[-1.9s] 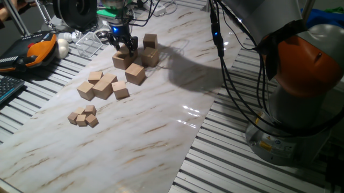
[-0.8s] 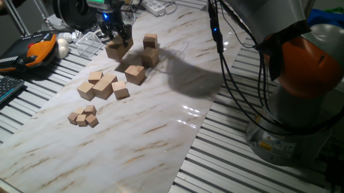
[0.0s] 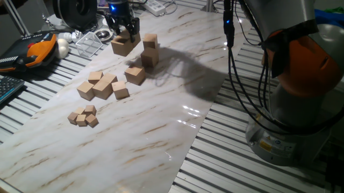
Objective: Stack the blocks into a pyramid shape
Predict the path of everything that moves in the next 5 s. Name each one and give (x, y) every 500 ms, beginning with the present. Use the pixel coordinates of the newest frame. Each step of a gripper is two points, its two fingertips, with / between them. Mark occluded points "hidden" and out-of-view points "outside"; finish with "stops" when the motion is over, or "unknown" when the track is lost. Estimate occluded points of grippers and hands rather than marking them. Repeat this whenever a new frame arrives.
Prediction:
long wooden block: (126, 43) (126, 44) (127, 44) (127, 45) (126, 45) (128, 46) (134, 47) (138, 50) (140, 53) stops
gripper: (120, 38)/(132, 40) (121, 38)/(132, 41) (121, 40)/(133, 42) (121, 40)/(133, 43) (121, 40)/(133, 42) (123, 40)/(135, 43) (129, 41)/(141, 44) (133, 45)/(145, 49) (134, 48)/(145, 51) stops

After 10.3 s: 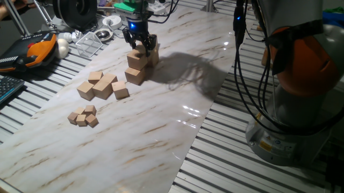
gripper: (136, 51)/(147, 55) (136, 51)/(147, 55) (136, 51)/(147, 55) (136, 51)/(147, 55) (136, 52)/(147, 55) (136, 52)/(147, 55) (136, 52)/(147, 55) (134, 51)/(148, 55) (134, 50)/(148, 55) (131, 45)/(149, 50) (127, 39)/(146, 43)

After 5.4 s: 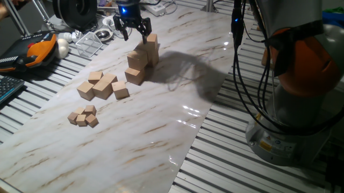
gripper: (128, 39)/(144, 42) (133, 37)/(142, 39) (141, 29)/(142, 29) (149, 31)/(149, 31) (150, 31)/(150, 31) (150, 31)/(150, 31) (151, 31)/(153, 31) (148, 30)/(157, 32) (144, 30)/(159, 32) stops

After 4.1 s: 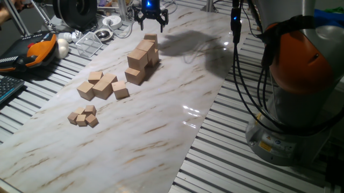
wooden cube: (150, 42) (150, 42) (150, 42) (150, 42) (150, 42) (150, 42) (150, 42) (150, 42) (152, 41) (152, 35) (152, 28)
gripper: (143, 30)/(160, 32) (142, 31)/(160, 33) (142, 32)/(160, 35) (141, 35)/(158, 37) (140, 36)/(158, 39) (140, 38)/(158, 40) (142, 39)/(159, 41) (142, 40)/(159, 43) (146, 40)/(157, 42) (146, 33)/(157, 34) (145, 26)/(157, 27)

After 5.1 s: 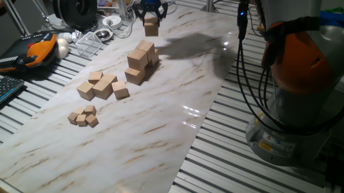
wooden cube: (152, 27) (152, 16) (152, 13) (150, 14) (149, 15) (145, 20) (141, 26) (141, 26) (141, 27) (141, 32) (139, 34)
gripper: (145, 25)/(157, 25) (145, 14)/(158, 13) (145, 12)/(157, 10) (145, 13)/(157, 9) (143, 15)/(154, 11) (140, 21)/(150, 15) (137, 27)/(145, 20) (138, 28)/(145, 20) (139, 28)/(144, 20) (139, 33)/(145, 26) (137, 37)/(143, 30)

